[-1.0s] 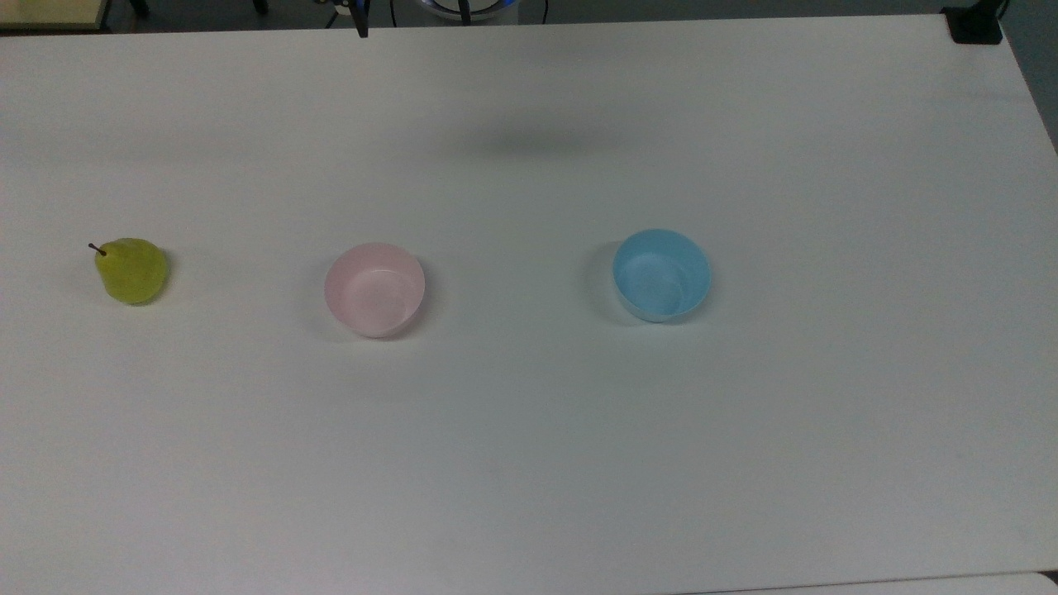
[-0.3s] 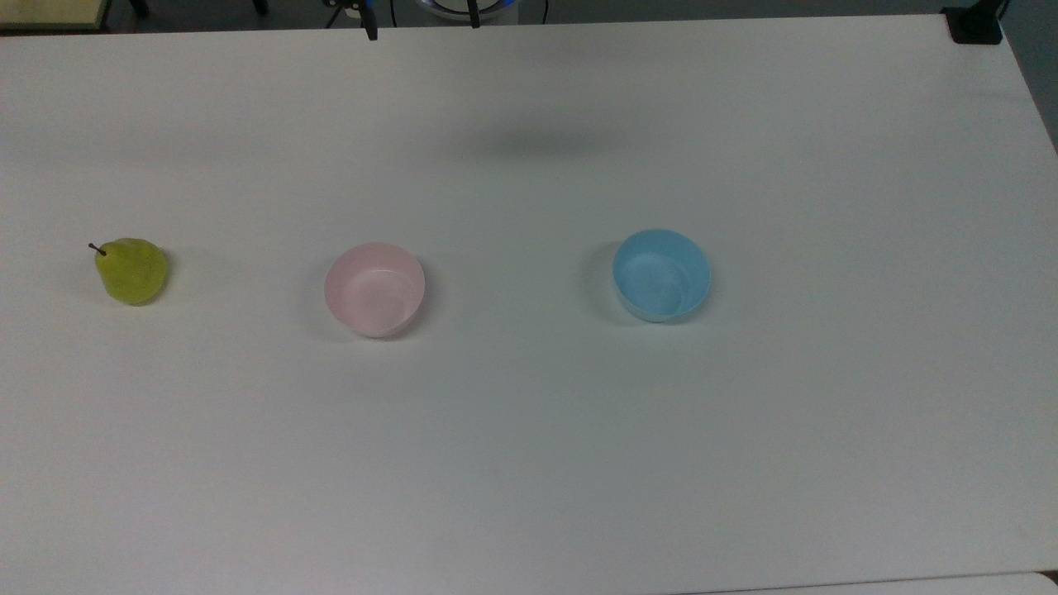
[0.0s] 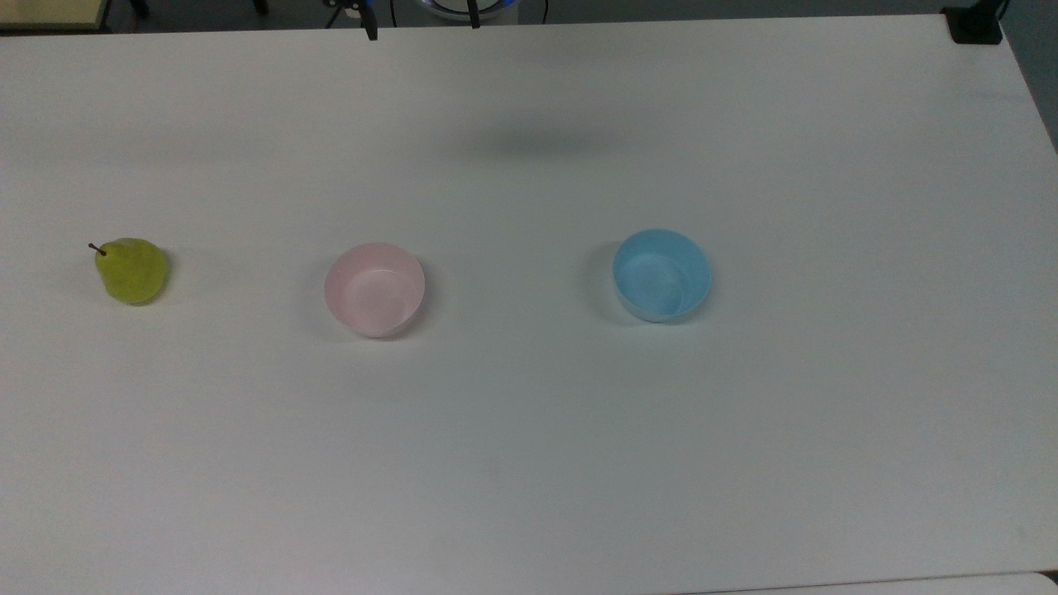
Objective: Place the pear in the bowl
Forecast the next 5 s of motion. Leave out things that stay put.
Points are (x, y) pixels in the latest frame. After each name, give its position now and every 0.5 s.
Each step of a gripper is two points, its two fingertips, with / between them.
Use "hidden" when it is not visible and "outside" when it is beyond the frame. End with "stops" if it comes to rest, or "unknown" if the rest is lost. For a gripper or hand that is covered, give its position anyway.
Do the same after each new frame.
green pear: (132, 271) (132, 271) (132, 271) (132, 271) (132, 271) (132, 271) (128, 277) (127, 278) (131, 261) (162, 220) (254, 196)
gripper: (377, 31)/(470, 21) (334, 44)/(425, 24) (214, 107)/(306, 88) (99, 202)/(187, 189) (69, 235)/(153, 225) (79, 259)/(150, 251) (96, 265)/(141, 260) (95, 267)/(139, 262) (94, 257)/(137, 252) (124, 197)/(172, 191) (205, 160)/(254, 153)

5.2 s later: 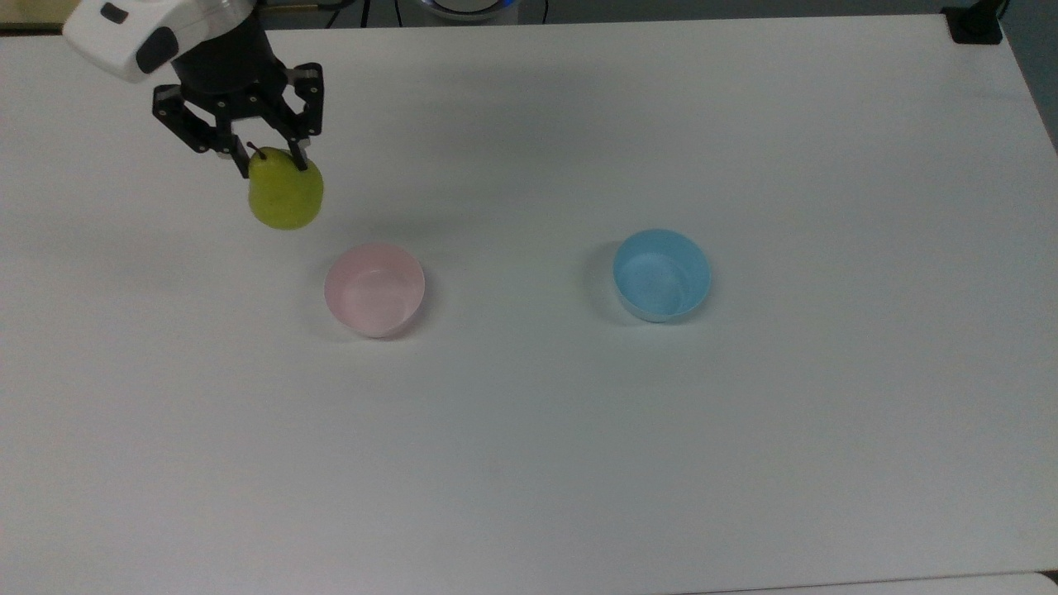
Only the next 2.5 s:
green pear: (286, 188) (355, 243) (366, 286) (364, 295) stops
gripper: (247, 168)/(295, 161) (326, 229)/(369, 221) (340, 276)/(380, 269) (331, 285)/(390, 277) (304, 229)/(387, 218) (331, 44)/(427, 39)

